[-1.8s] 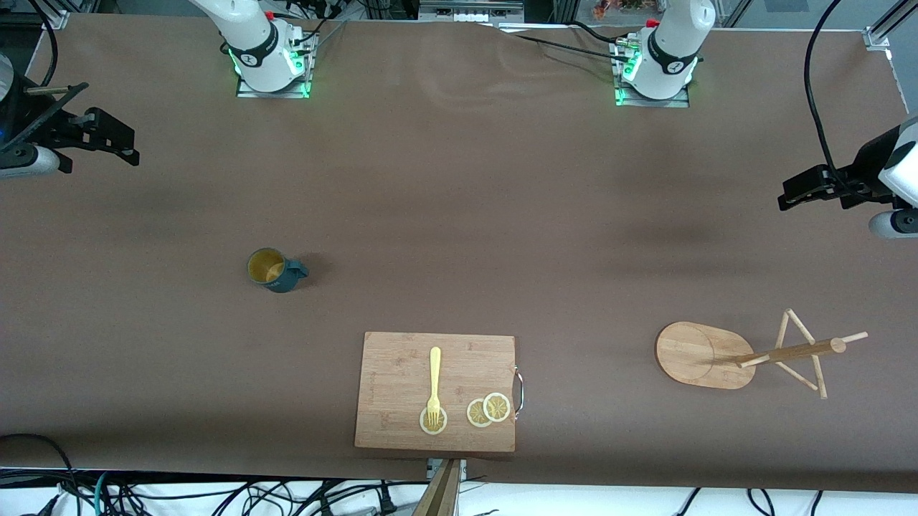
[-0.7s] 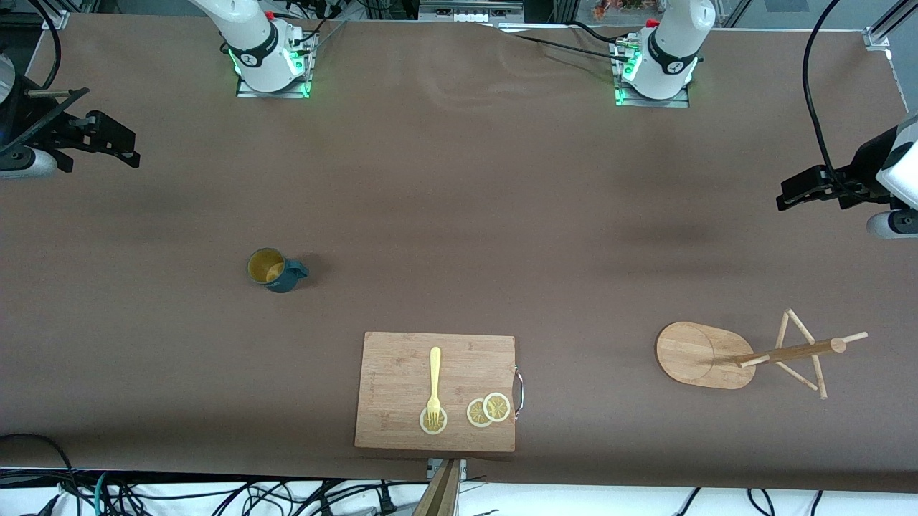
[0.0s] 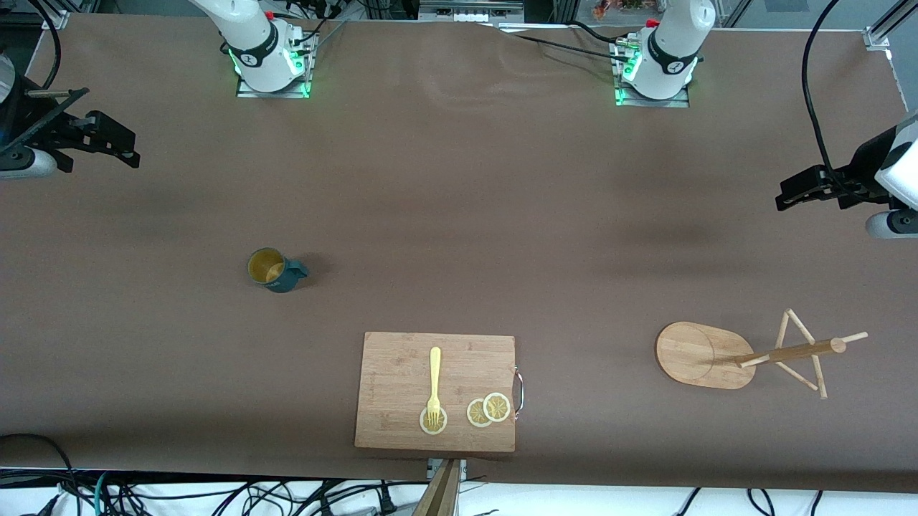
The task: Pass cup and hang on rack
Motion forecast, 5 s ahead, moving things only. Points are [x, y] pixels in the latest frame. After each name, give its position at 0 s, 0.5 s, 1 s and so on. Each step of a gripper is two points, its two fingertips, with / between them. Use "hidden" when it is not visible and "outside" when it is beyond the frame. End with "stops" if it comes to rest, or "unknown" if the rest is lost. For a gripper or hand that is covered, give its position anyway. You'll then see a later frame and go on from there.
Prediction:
teal cup with yellow inside: [275, 271] [275, 271] [275, 271] [275, 271] [275, 271] [275, 271] [275, 271] [275, 271] [280, 272] [307, 268] [347, 260]
robot's right gripper: [74, 167]/[135, 163] [75, 167]/[136, 163] [120, 194]/[177, 188] [162, 222]/[212, 216] [184, 245]/[230, 240] [206, 257]/[247, 252] [220, 266]/[255, 262] [235, 271]/[261, 268] [248, 270]/[261, 269] [257, 270]/[259, 270] [300, 267]/[302, 267]

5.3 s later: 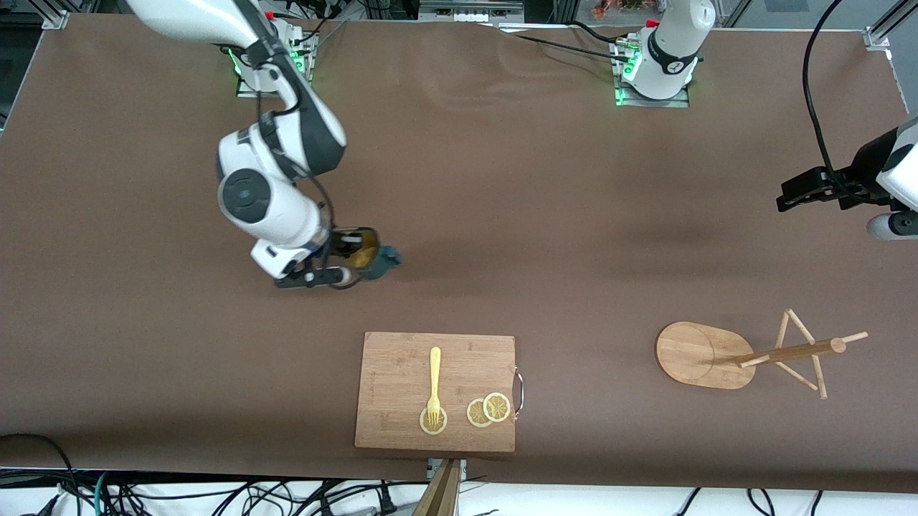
teal cup with yellow inside: [370, 255] [462, 234] [518, 210] [529, 204] [534, 201] stops
robot's left gripper: [780, 205]/[837, 203] [779, 206]/[835, 204] [769, 206]/[825, 206] [737, 196]/[793, 203] [714, 174]/[754, 206] [679, 170]/[697, 215] [635, 195]/[636, 238] [613, 204]/[616, 244] [597, 208]/[600, 246] [578, 207]/[580, 243] [563, 200]/[563, 236]
robot's right gripper: [341, 254]/[343, 254] [435, 229]/[437, 229] [494, 204]/[495, 204] [509, 194]/[512, 194] [515, 190]/[520, 191] [492, 199]/[524, 202] [403, 215]/[449, 220] [295, 216]/[346, 218] [198, 180]/[252, 178] [164, 177]/[218, 171] [138, 182]/[191, 176]

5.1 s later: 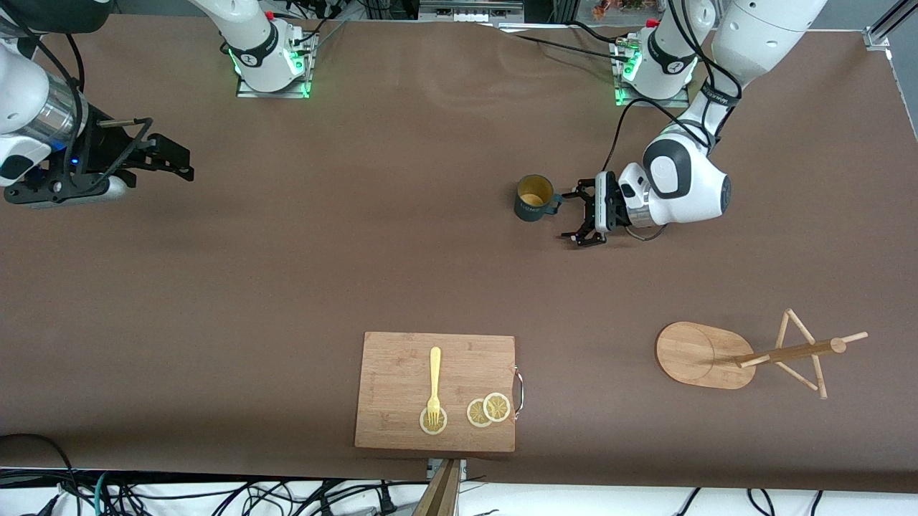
teal cup with yellow inside: [535, 199] [535, 199] [535, 199] [535, 201] [547, 204] [569, 208] [630, 213] [688, 225] [729, 246] [757, 271] [766, 293]
robot's left gripper: [563, 199]/[562, 235] [549, 190]/[550, 226] [549, 192]/[550, 222] [550, 206]/[550, 214] [554, 208]/[555, 216] [578, 199]/[579, 208] [638, 193]/[638, 200] [695, 198]/[694, 202] [726, 215]/[721, 217] [756, 240]/[750, 241] [762, 261]/[755, 262]
robot's right gripper: [136, 182]/[189, 176] [126, 183]/[181, 177] [104, 173]/[163, 166] stops

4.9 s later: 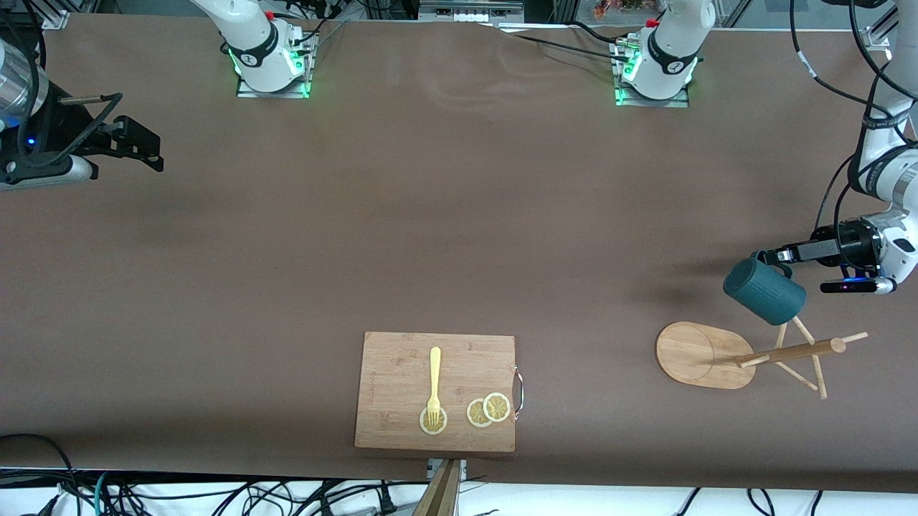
teal cup with yellow inside: [765, 291] [774, 301] [778, 308] [782, 312] [785, 315] [779, 324] stops
robot's left gripper: [761, 259]/[754, 260] [770, 270]/[762, 271] [774, 276]/[764, 277] [777, 281]/[767, 281] [780, 283]/[770, 284] [794, 278]/[756, 283] [779, 233]/[741, 237] [794, 178]/[771, 188] [803, 167]/[809, 181] [768, 192]/[812, 210] [823, 194]/[884, 209]

